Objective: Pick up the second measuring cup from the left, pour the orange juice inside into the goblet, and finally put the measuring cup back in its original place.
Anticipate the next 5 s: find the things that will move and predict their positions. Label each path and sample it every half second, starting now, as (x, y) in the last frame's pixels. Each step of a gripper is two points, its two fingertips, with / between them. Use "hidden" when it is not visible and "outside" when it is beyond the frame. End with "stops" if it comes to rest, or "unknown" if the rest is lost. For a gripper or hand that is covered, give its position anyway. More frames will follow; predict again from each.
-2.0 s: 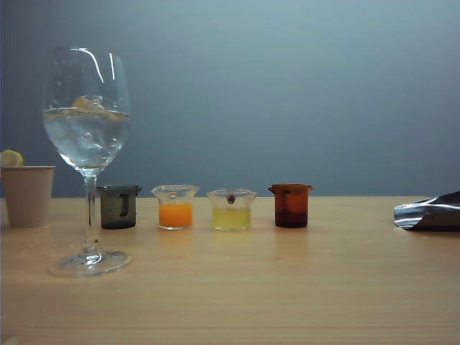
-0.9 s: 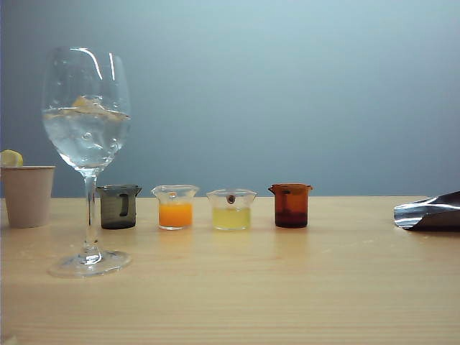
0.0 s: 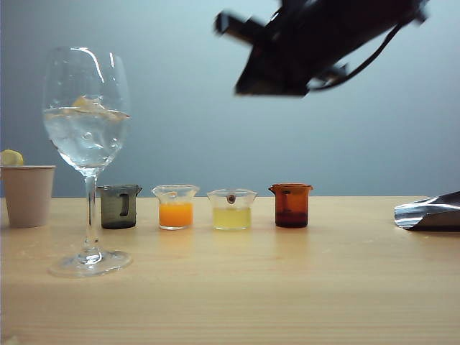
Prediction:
clear measuring cup for orange juice: (175, 207) (175, 207) (175, 207) (174, 207) (173, 207) (173, 207) (173, 207) (173, 206) (173, 206) (172, 168) (175, 113)
robot's left gripper: outside (3, 26)/(3, 26) (4, 19)/(4, 19) outside outside outside outside outside outside outside outside
robot's right gripper: (237, 90)/(240, 91) (191, 182)/(194, 182) (148, 190)/(197, 196) (138, 214)/(191, 216) (153, 219)/(203, 219) (149, 218)/(199, 218) (144, 201)/(193, 203) (147, 215)/(190, 216) (155, 214)/(183, 214) (152, 179)/(180, 182) (156, 128)/(183, 133)

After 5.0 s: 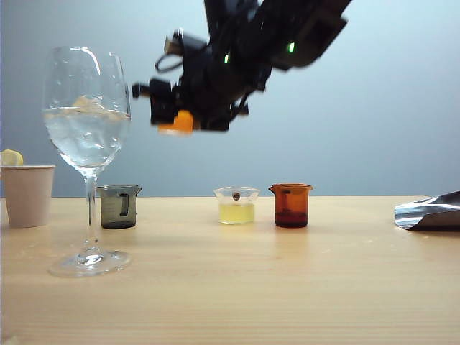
clear measuring cup for orange juice: (175, 112) (171, 60) (152, 37) (164, 38) (159, 30) (161, 29) (149, 21) (144, 22) (134, 23) (131, 24) (128, 22)
robot's left gripper: outside (5, 8)/(5, 8) (3, 18)/(3, 18) (13, 9)/(13, 9) (23, 8)/(23, 8) (23, 9)/(23, 9) (21, 12)/(21, 12) stops
robot's right gripper: (156, 125)/(184, 130) (148, 68)/(178, 74) (127, 46)/(159, 53) (139, 42)/(172, 50) (129, 42)/(162, 45) (135, 40)/(167, 40) (122, 30)/(151, 24) (131, 41)/(156, 26) (121, 41)/(143, 22) (121, 41)/(140, 19) (118, 38)/(136, 14)

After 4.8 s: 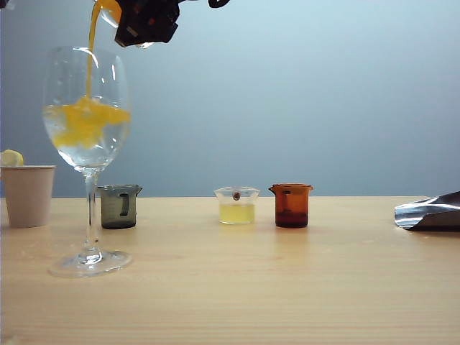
clear measuring cup for orange juice: (130, 20) (124, 24) (125, 17) (126, 12) (124, 11) (124, 6) (126, 1) (125, 0) (121, 0) (116, 0) (125, 0)
robot's right gripper: (121, 38)/(138, 14) (118, 44)/(133, 18) (117, 37)/(130, 8) (119, 34)/(129, 3) (119, 33)/outside (119, 26)/outside (122, 24)/outside (114, 11)/outside (104, 6)/outside (101, 4)/outside (112, 6)/outside

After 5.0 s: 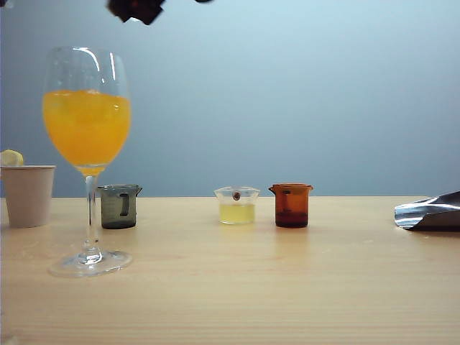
clear measuring cup for orange juice: (127, 0) (206, 39) (189, 123) (176, 171) (172, 192) (170, 202) (174, 206) (159, 207) (177, 206) stops
robot's left gripper: (20, 11)/(20, 11) outside outside (25, 0)/(25, 0) (22, 2)/(22, 2) (22, 2)/(22, 2) (18, 8)/(18, 8) (18, 8)/(18, 8) (18, 8)/(18, 8) (23, 0)/(23, 0) (22, 1)/(22, 1)
robot's right gripper: (119, 8)/outside (180, 53)/(207, 53) (169, 136)/(196, 134) (158, 177)/(187, 178) (156, 193)/(185, 193) (154, 210)/(182, 208) (160, 214)/(188, 212) (137, 216)/(189, 213) (157, 211)/(206, 209) (147, 215)/(198, 212) (157, 214)/(212, 210)

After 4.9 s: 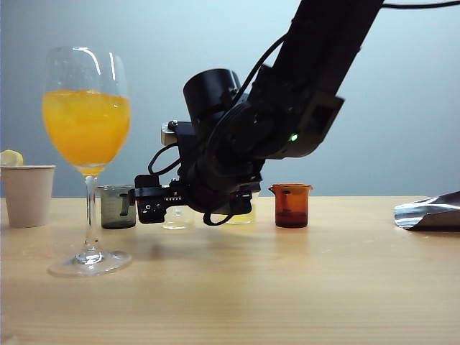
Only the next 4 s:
robot's left gripper: (22, 1)/(22, 1) (22, 1)/(22, 1) outside outside (6, 57)/(6, 57) (20, 132)/(20, 132) (22, 157)/(22, 157) (9, 158)/(9, 158) outside
robot's right gripper: (155, 214)/(210, 210) (192, 189)/(215, 189) (260, 108)/(263, 109) (343, 51)/(346, 52) (414, 51)/(417, 53) (452, 72)/(455, 74) (456, 87)/(459, 89) outside outside

